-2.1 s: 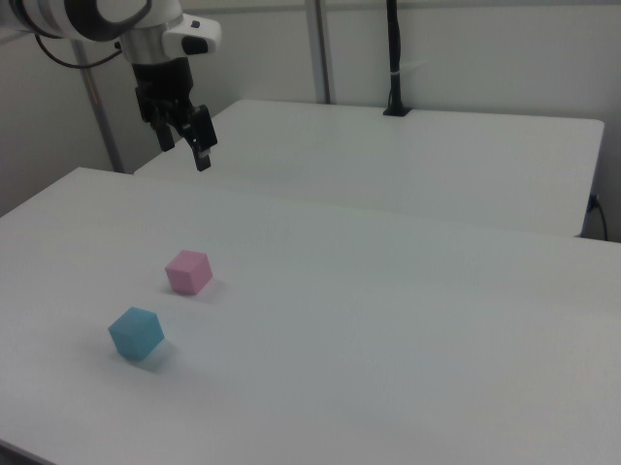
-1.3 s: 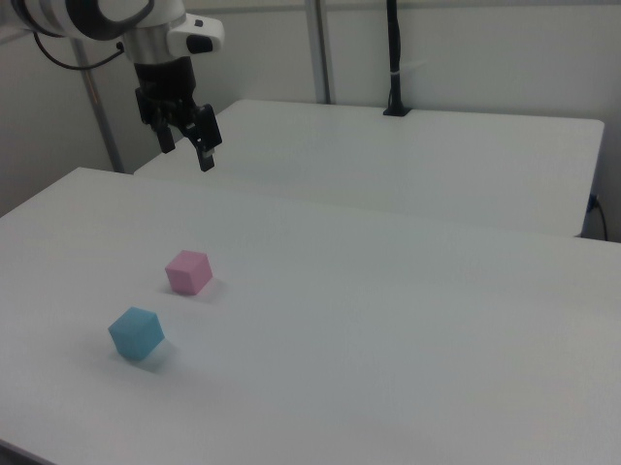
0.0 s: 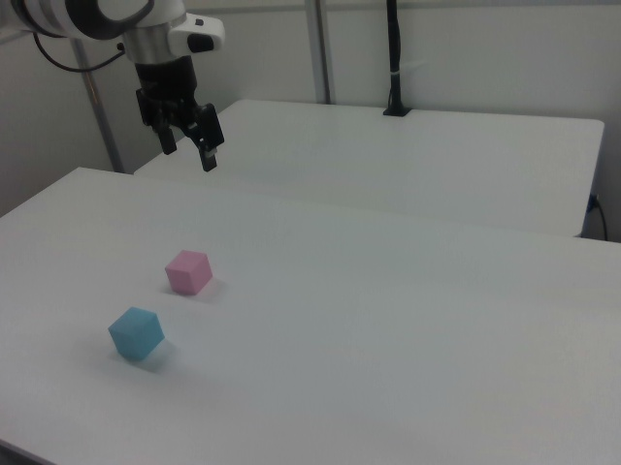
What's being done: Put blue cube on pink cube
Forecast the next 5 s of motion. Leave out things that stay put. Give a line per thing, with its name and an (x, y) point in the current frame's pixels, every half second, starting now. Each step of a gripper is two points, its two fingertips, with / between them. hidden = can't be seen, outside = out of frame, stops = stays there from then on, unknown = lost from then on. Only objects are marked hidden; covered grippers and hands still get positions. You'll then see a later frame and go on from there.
gripper: (211, 169)/(174, 154) (208, 175)/(172, 160) (205, 179)/(169, 164) (208, 179)/(172, 165) (211, 177)/(172, 166) (199, 197)/(152, 190) (173, 223)/(127, 216) (143, 272)/(103, 262) (137, 302)/(98, 292) (147, 318)/(109, 309) (153, 328)/(116, 320)

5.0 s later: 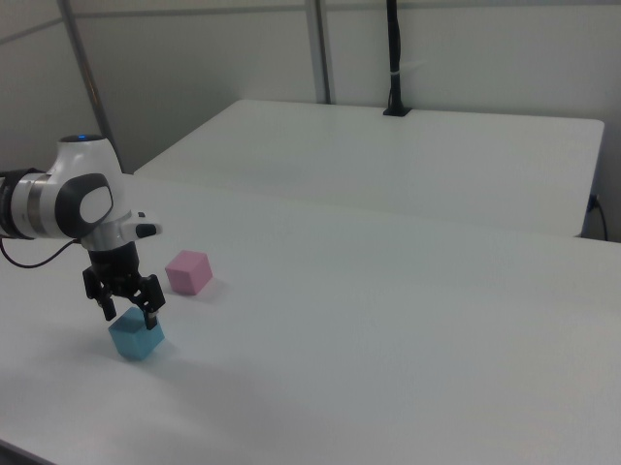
blue cube: (137, 333) (141, 323) (150, 295) (165, 245) (172, 218) (173, 207) (174, 216) (177, 231) (179, 244) (180, 247) (182, 250)
gripper: (153, 328)/(116, 320) (150, 336)/(124, 330) (165, 288)/(143, 282) (178, 240)/(156, 234) (183, 214)/(160, 209) (183, 202)/(161, 198) (179, 217)/(158, 213) (183, 228)/(164, 224) (187, 247)/(168, 243) (192, 251)/(166, 247) (195, 248)/(166, 242)

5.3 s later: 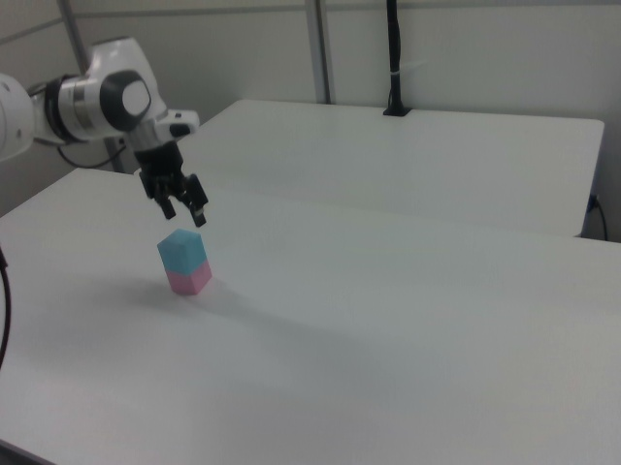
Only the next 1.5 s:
gripper: (202, 226)/(175, 219) (225, 187)/(198, 180) (236, 157)/(198, 146) (248, 166)/(206, 157)

